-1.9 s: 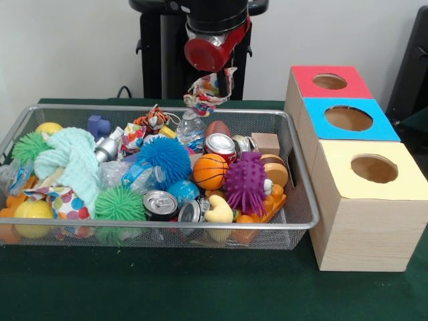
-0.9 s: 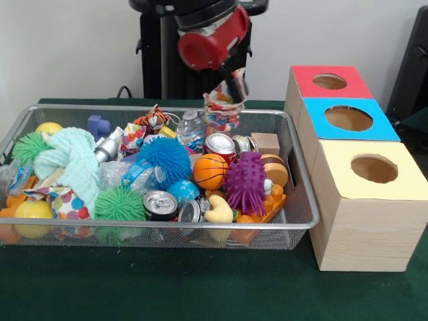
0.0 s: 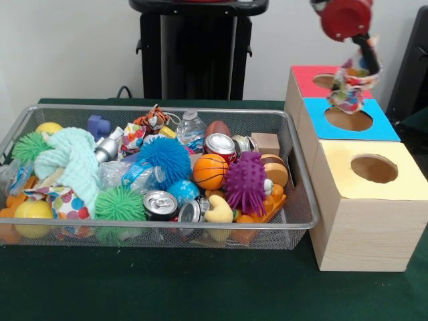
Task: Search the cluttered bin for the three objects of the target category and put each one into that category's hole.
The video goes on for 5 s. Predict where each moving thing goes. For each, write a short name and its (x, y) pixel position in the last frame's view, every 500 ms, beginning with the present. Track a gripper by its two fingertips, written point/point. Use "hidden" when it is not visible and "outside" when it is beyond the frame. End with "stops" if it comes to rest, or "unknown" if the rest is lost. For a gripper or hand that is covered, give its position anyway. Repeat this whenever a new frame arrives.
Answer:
crumpled polka-dot paper: (353, 79) (399, 103) (395, 125) (382, 141) (375, 154) (379, 160) (379, 162) hidden hidden hidden hidden
gripper: (389, 69)/(389, 69) outside (422, 116)/(422, 116) (403, 131)/(403, 131) (396, 147)/(396, 147) (399, 156)/(399, 156) (399, 158)/(399, 158) (399, 153)/(398, 162) (400, 147)/(398, 161) (378, 143)/(375, 157) (296, 131)/(290, 148)

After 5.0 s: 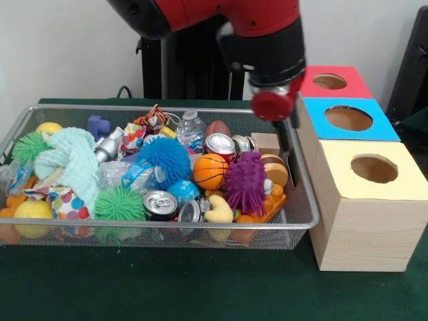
gripper: (292, 130)/(287, 147) (221, 122)/(211, 139) (158, 132)/(144, 149) (125, 135)/(113, 151) (120, 135)/(108, 151) (117, 132)/(105, 149) (121, 128)/(110, 146) (129, 133)/(119, 151) (136, 136)/(126, 154) (140, 137)/(132, 155) (142, 133)/(133, 151)

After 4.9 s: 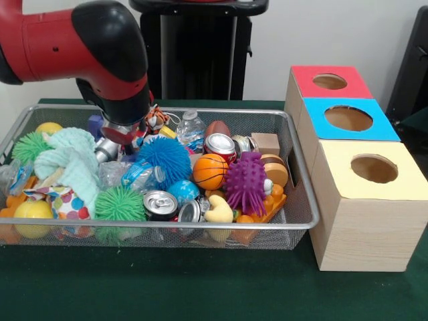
crumpled polka-dot paper: (132, 139) (132, 139) (129, 140) (128, 140) (128, 141) (132, 137) (141, 129) (154, 126) (172, 136) (186, 143) (209, 128)
plush tiger toy: (152, 120) (151, 119) (145, 118) (143, 119) (140, 122) (143, 119) (159, 114) (171, 110) (172, 113) (168, 117) (167, 117)
small soccer ball: (156, 146) (156, 146) (156, 146) (156, 146) (156, 146) (157, 146) (161, 145) (162, 145) (148, 145) (138, 143) (140, 142)
gripper: (142, 134)/(133, 152) (135, 132)/(126, 149) (129, 133)/(120, 150) (130, 134)/(121, 151) (126, 142)/(126, 143) (131, 134)/(131, 134) (143, 121)/(143, 121) (155, 124)/(155, 124) (167, 148)/(167, 148) (181, 145)/(181, 145) (199, 118)/(199, 118)

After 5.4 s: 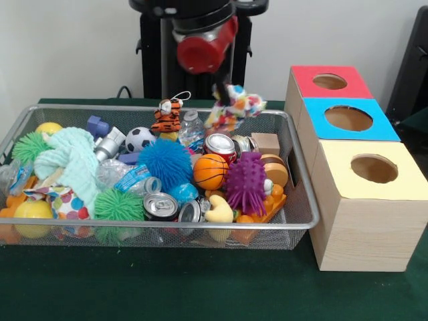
crumpled polka-dot paper: (235, 108) (314, 102) (383, 108) (396, 123) (386, 143) (368, 160) (356, 168) (354, 168) (360, 166) (369, 164) (371, 164)
gripper: (242, 95)/(242, 95) (324, 95)/(324, 95) (395, 101)/(395, 101) (395, 117)/(395, 117) (381, 138)/(381, 138) (359, 159)/(359, 159) (339, 171)/(339, 171) (339, 171)/(339, 171) (348, 167)/(348, 167) (358, 161)/(358, 161) (360, 162)/(360, 162)

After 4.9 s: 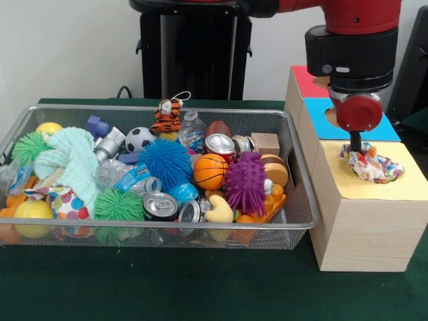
crumpled polka-dot paper: (371, 164) (374, 166) (377, 175) (380, 182) (379, 181) (378, 178) (376, 173) (375, 170) (375, 167) (376, 165) (376, 164)
gripper: (359, 162)/(359, 162) (365, 166)/(365, 166) (373, 193)/(373, 193) (377, 198)/(377, 198) (373, 196)/(373, 196) (373, 187)/(373, 187) (373, 172)/(370, 181) (374, 165)/(370, 175) (373, 165)/(373, 165) (378, 159)/(376, 163) (380, 151)/(374, 163)

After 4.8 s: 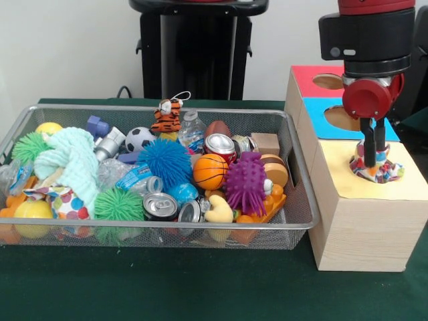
gripper: (381, 152)/(375, 164) (377, 150)/(370, 161) (375, 133)/(368, 144) (378, 120)/(378, 120) (373, 119)/(373, 119) (354, 134)/(354, 134) (342, 147)/(342, 147) (334, 151)/(334, 151) (341, 154)/(341, 154) (352, 156)/(352, 156) (378, 158)/(378, 158)

